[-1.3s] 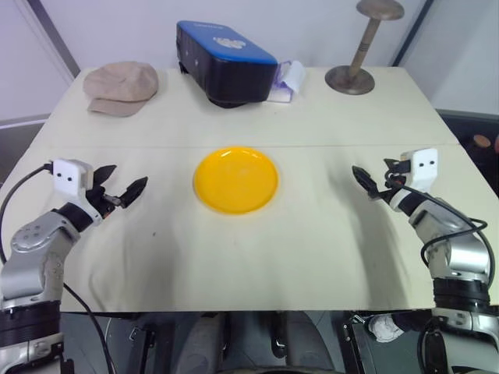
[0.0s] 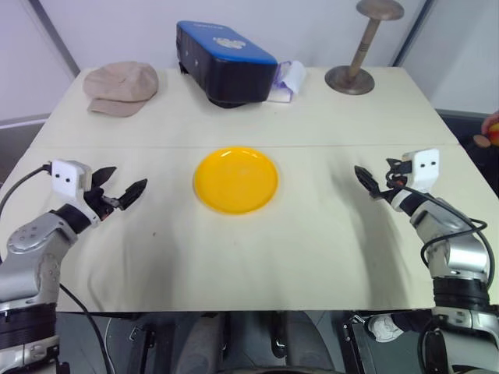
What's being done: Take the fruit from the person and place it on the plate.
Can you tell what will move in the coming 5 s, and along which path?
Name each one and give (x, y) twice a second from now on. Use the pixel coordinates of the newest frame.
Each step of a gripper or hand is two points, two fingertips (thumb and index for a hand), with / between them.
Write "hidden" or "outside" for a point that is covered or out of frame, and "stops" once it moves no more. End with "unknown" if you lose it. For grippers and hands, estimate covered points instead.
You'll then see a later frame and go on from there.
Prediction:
red and yellow fruit: (497, 134) (411, 70) (361, 68) (324, 83) (303, 93) (306, 96) (308, 99) (266, 137) (246, 175) (256, 181) (256, 182)
left gripper: (117, 167)/(147, 178) (118, 166)/(147, 178) (124, 151)/(151, 166) (131, 133)/(156, 153) (137, 123)/(159, 144) (138, 129)/(161, 150) (139, 135)/(162, 155) (140, 166)/(163, 186) (142, 181)/(166, 201) (118, 161)/(148, 177) (103, 152)/(136, 163)
right gripper: (355, 165)/(386, 158) (355, 165)/(387, 158) (341, 151)/(372, 144) (325, 133)/(355, 126) (310, 120)/(340, 112) (300, 111)/(332, 102) (290, 103)/(324, 92) (244, 142)/(273, 123) (221, 173)/(242, 150) (264, 148)/(287, 128) (304, 138)/(332, 120)
person's hand: (492, 127)/(483, 132) (424, 52)/(380, 72) (376, 46)/(325, 72) (337, 60)/(289, 88) (315, 67)/(267, 98) (316, 62)/(266, 94) (318, 57)/(265, 90) (414, 105)/(385, 118) outside outside outside

